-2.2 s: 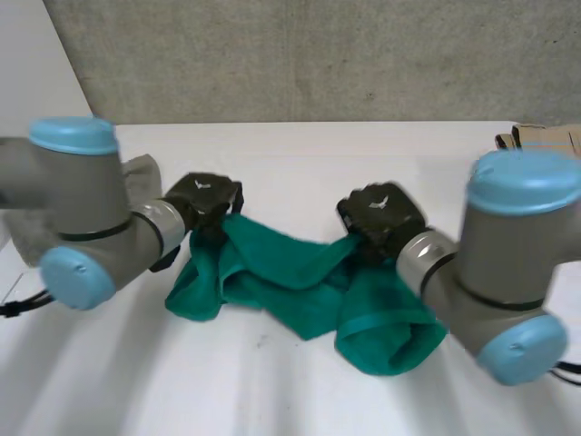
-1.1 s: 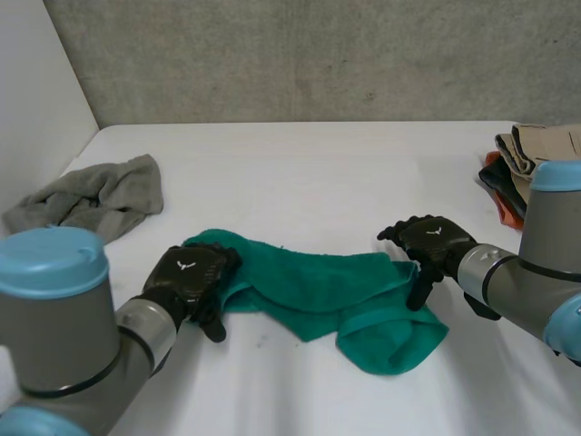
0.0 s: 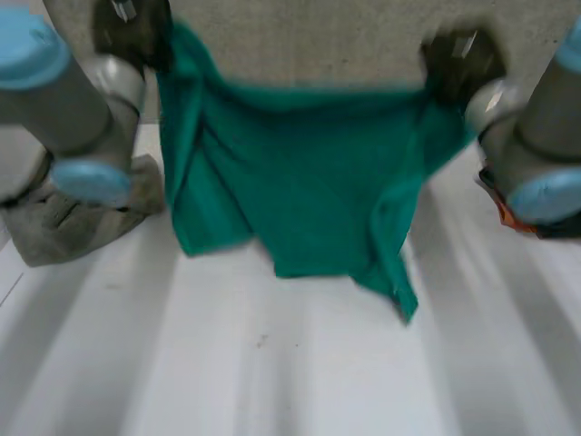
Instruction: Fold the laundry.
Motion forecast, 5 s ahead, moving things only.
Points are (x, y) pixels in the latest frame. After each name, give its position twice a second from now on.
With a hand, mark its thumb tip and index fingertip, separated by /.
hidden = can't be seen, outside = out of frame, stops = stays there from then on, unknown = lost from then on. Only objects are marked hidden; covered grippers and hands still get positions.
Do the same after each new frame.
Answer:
green towel: (300, 171) (295, 107) (300, 227) (300, 227) (300, 227) (309, 217) (319, 207) (314, 112) (314, 209) (321, 262) (321, 243)
left robot hand: (165, 65)/(169, 38) (156, 107)/(164, 84) (161, 275)/(185, 227) (171, 292)/(176, 253) (144, 305)/(159, 259) (145, 243)/(159, 203) (145, 181)/(160, 147) outside (141, 264)/(160, 223) (138, 280)/(163, 245) (172, 210)/(190, 160)
right robot hand: (442, 102)/(428, 73) (447, 111)/(435, 82) (426, 270)/(406, 234) (428, 279)/(406, 241) (426, 277)/(403, 237) (450, 225)/(427, 190) (474, 174)/(451, 142) outside (493, 241)/(465, 211) (509, 264)/(478, 235) (481, 235)/(461, 198)

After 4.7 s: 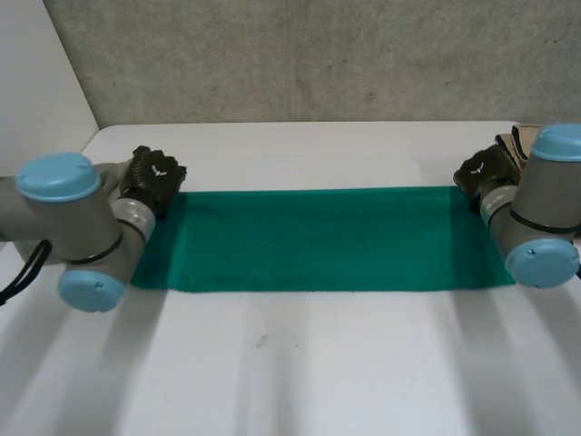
green towel: (321, 240) (321, 245) (329, 247) (356, 254) (339, 259) (324, 259) (312, 264) (289, 270) (290, 271) (285, 270) (305, 259)
left robot hand: (166, 207)/(182, 177) (175, 212)/(195, 148) (179, 223)/(199, 144) (172, 223)/(191, 138) (194, 224)/(215, 134) (241, 234)/(268, 142) (265, 237)/(289, 144) (268, 250)/(283, 159) (266, 297)/(283, 216) (295, 230)/(357, 133) (303, 237)/(375, 140)
right robot hand: (475, 207)/(458, 182) (486, 254)/(463, 208) (511, 271)/(491, 229) (475, 229)/(454, 196) (368, 246)/(332, 193) (385, 253)/(356, 205) (393, 247)/(372, 192) (347, 266)/(320, 188) (348, 299)/(320, 231) (329, 328)/(293, 257) (317, 310)/(283, 249)

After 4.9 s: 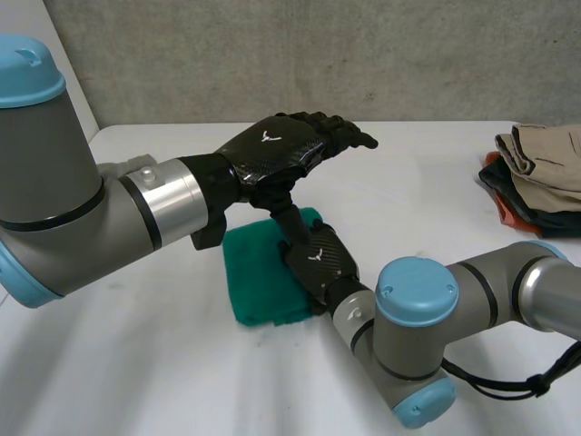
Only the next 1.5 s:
green towel: (283, 268) (393, 223) (502, 178) (568, 151)
left robot hand: (302, 240)/(375, 144) (304, 227)/(376, 124) (306, 213)/(376, 105) (307, 205)/(377, 93)

